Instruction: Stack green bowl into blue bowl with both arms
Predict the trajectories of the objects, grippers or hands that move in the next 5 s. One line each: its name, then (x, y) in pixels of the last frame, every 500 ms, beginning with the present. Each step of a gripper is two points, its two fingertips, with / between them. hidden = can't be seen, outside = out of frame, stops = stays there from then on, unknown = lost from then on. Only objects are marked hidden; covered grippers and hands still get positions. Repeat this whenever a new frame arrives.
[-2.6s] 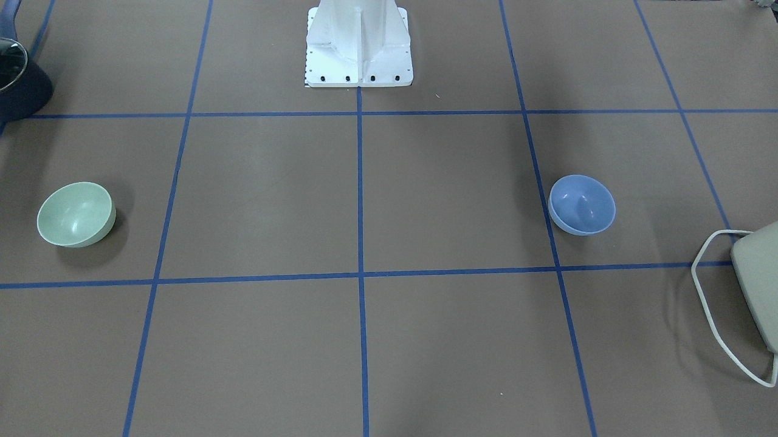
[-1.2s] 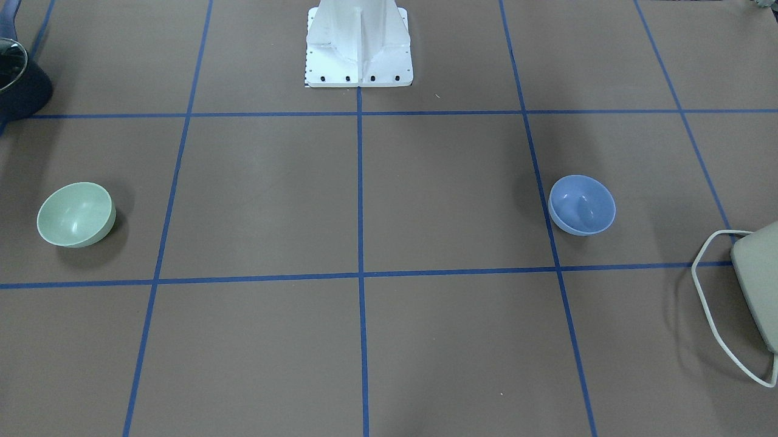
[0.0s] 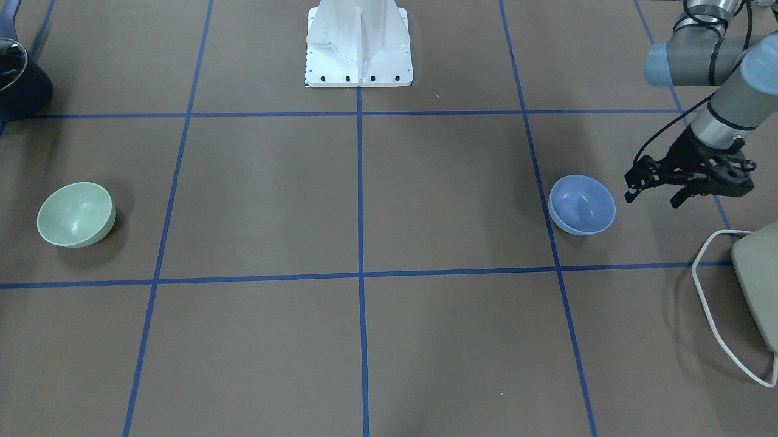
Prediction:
blue bowl: (581, 205) (579, 204) (577, 202) (554, 201) (482, 198) (429, 194) (384, 191) (351, 188) stops
robot's left gripper: (671, 206)/(628, 201) (637, 209)/(599, 202) (617, 209)/(603, 206) (601, 208)/(600, 207) (539, 208)/(537, 207) (416, 190)/(414, 190) (388, 193)/(386, 193) (384, 189)/(382, 189) (385, 189)/(383, 189) (399, 186)/(369, 183) (489, 183)/(443, 176)

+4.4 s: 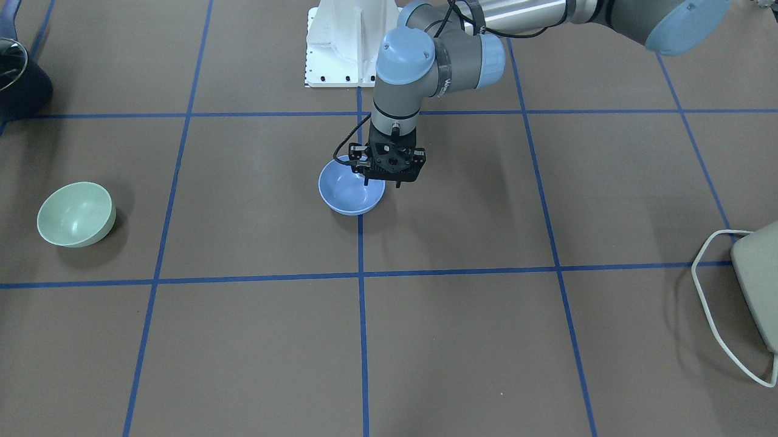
green bowl: (77, 215) (77, 215) (77, 215) (77, 215) (77, 215) (77, 215) (78, 214) (83, 213) (88, 212) (135, 208) (245, 201)
robot's left gripper: (395, 187)/(370, 185) (470, 182)/(425, 176) (655, 198)/(603, 185) outside outside stops
robot's right gripper: outside outside outside (14, 182)/outside (38, 189)/outside (51, 216)/(3, 224) (56, 219)/(31, 224) (52, 217)/(37, 220) (45, 217)/(43, 218) (78, 224)/(75, 225) (210, 220)/(208, 220)

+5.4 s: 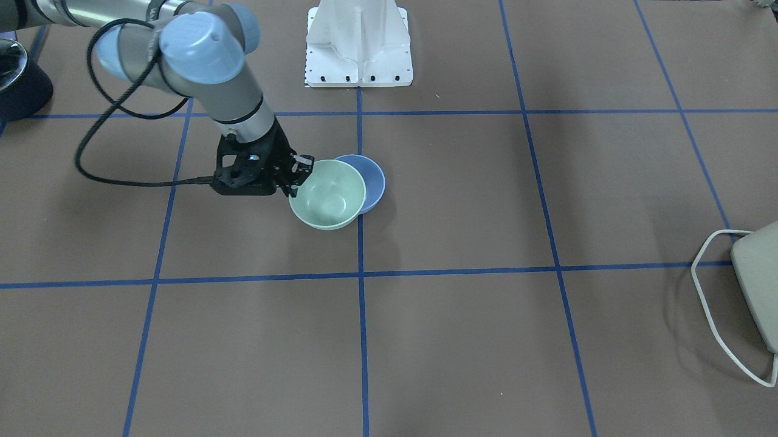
green bowl: (327, 195) (339, 186) (351, 176) stops
robot's right gripper: (292, 193)/(289, 193) (319, 174)/(316, 174) (320, 171)/(318, 171) (319, 172)/(317, 172) (323, 179)/(321, 179) (321, 179)/(319, 179) (320, 182)/(310, 182) (297, 196)/(257, 196) (142, 236)/(82, 245) outside outside

